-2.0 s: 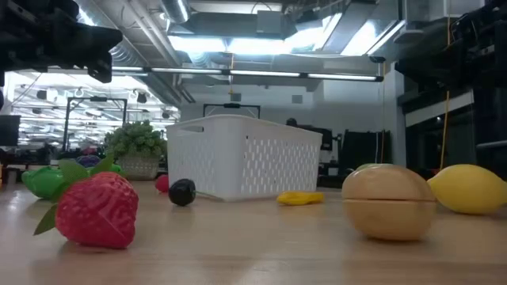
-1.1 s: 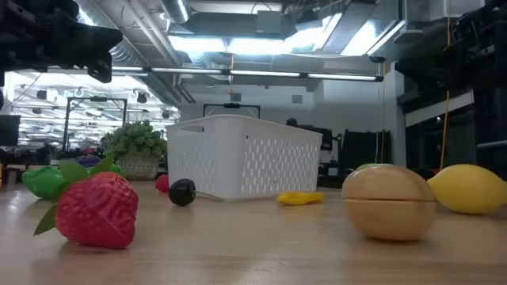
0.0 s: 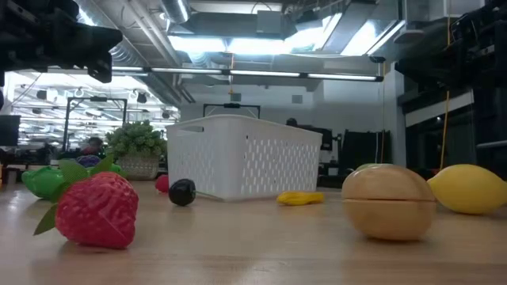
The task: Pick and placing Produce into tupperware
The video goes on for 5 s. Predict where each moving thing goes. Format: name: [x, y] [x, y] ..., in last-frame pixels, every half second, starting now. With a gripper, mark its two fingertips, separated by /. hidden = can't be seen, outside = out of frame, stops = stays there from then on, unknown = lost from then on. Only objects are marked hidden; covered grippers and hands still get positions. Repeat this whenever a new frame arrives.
robot's left gripper: [121, 37]/[121, 37] [133, 47]/[133, 47] [140, 57]/[140, 57] [160, 73]/[160, 73] [176, 77]/[176, 77] [189, 82]/[189, 82] [191, 81]/[191, 81] [191, 83]/[191, 83] [192, 85]/[192, 85] [193, 83]/[191, 80] [194, 85]/[192, 80]
robot's right gripper: [396, 66]/[393, 68] [396, 64]/[393, 66] [388, 65]/[385, 67] [365, 83]/[364, 84] [347, 82]/[346, 84] [334, 82]/[332, 83] [329, 66]/[328, 68] [329, 66]/[328, 68] [334, 67]/[329, 73] [342, 73]/[333, 80] [364, 79]/[351, 85]

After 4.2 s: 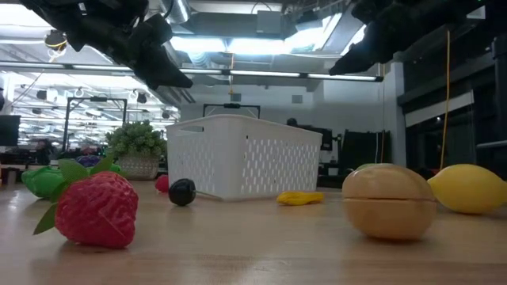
light green toy fruit: [374, 178] [374, 178] [374, 178] [374, 178] [374, 178] [374, 178] [374, 178] [374, 178] [372, 172] [356, 136] [337, 98]
robot's right gripper: [336, 67]/[329, 75] [343, 73]/[334, 81] [375, 75]/[360, 85] [382, 106]/[368, 112] [382, 145]/[373, 146] [383, 169]/[373, 165] [383, 190]/[375, 182] [377, 191]/[371, 185] [377, 190]/[371, 184] [349, 145]/[347, 145] [329, 85]/[329, 91]

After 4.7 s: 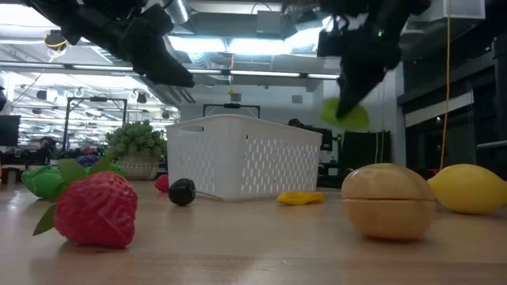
light green toy fruit: [345, 114] [332, 88] [319, 61] [296, 59] [266, 72] [257, 81] [258, 106] [259, 132] [259, 158] [260, 176] [260, 176]
robot's left gripper: [194, 85]/[192, 79] [196, 80]/[195, 73] [199, 64]/[191, 54] [197, 60]/[188, 50] [197, 62]/[187, 52] [193, 75]/[182, 66] stops
robot's right gripper: [336, 115]/[335, 117] [320, 68]/[319, 77] [315, 46]/[306, 57] [293, 50]/[286, 60] [253, 71]/[249, 79] [252, 81]/[249, 90] [255, 104]/[252, 109] [250, 148]/[247, 149] [252, 157]/[249, 155] [249, 155]/[246, 153] [249, 89]/[246, 94]

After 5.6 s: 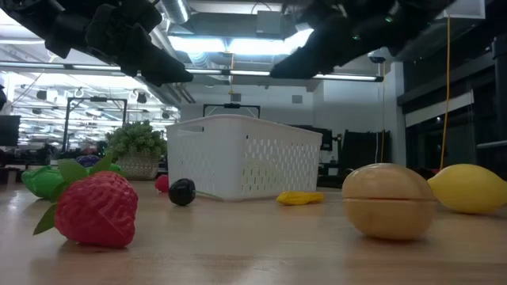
robot's left gripper: [193, 78]/[184, 69] [195, 83]/[192, 78] [194, 85]/[194, 83] [194, 85]/[195, 84] [191, 92]/[196, 88] [194, 90]/[197, 84] [192, 98]/[199, 92] [204, 117]/[206, 117] [195, 124]/[195, 126] [189, 144]/[188, 146] [183, 176]/[181, 184]
robot's right gripper: [275, 70]/[271, 75] [290, 84]/[288, 89] [290, 86]/[289, 92] [293, 93]/[291, 99] [293, 94]/[291, 99] [293, 90]/[290, 96] [291, 89]/[289, 94] [293, 95]/[291, 100] [295, 100]/[293, 105] stops

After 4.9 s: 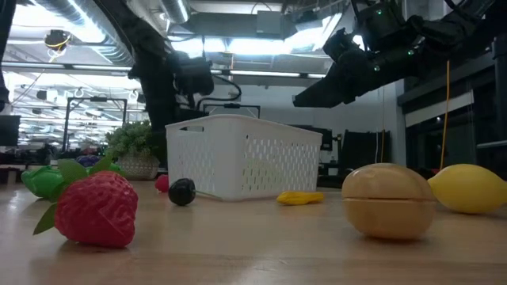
orange-red toy tomato: hidden hidden hidden hidden hidden [199, 108] [207, 71] [209, 51] [221, 51] [234, 66] [240, 74]
robot's left gripper: [181, 173]/[179, 181] [184, 177]/[182, 185] [185, 178]/[183, 184] [186, 177]/[185, 183] [191, 159]/[191, 164] [203, 109]/[201, 107] [217, 78]/[212, 72] [218, 56]/[210, 47] [229, 57]/[223, 47] [245, 77]/[240, 69] [245, 86]/[240, 78]
robot's right gripper: [295, 100]/[293, 105] [295, 100]/[293, 105] [295, 100]/[293, 105] [295, 100]/[293, 105] [295, 100]/[293, 105] [291, 89]/[290, 94] [294, 79]/[289, 87] [329, 54]/[319, 63] [337, 52]/[326, 62] [338, 57]/[326, 67] [339, 62]/[327, 72]

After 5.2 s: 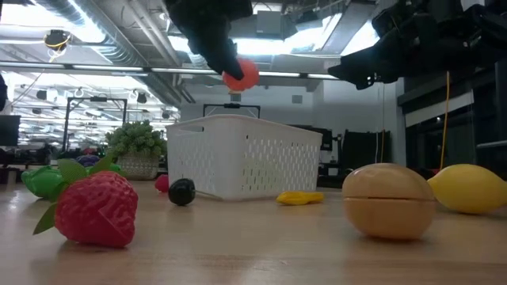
orange-red toy tomato: [240, 74] [243, 130] [240, 151] [237, 170] [238, 176] stops
robot's left gripper: [244, 88]/[239, 81] [240, 141]/[234, 139] [240, 159]/[234, 161] [239, 162]/[231, 164] [245, 155]/[237, 157] [260, 87]/[252, 80] [237, 60]/[227, 51] [205, 62]/[196, 54] [195, 70]/[187, 61] stops
robot's right gripper: [339, 63]/[327, 73] [339, 64]/[327, 74] [339, 64]/[327, 74] [339, 64]/[327, 74] [339, 64]/[327, 74] [340, 64]/[328, 76] [340, 65]/[328, 76] [338, 83]/[329, 93] [368, 79]/[357, 91] [420, 87]/[402, 100] [474, 109]/[450, 121]

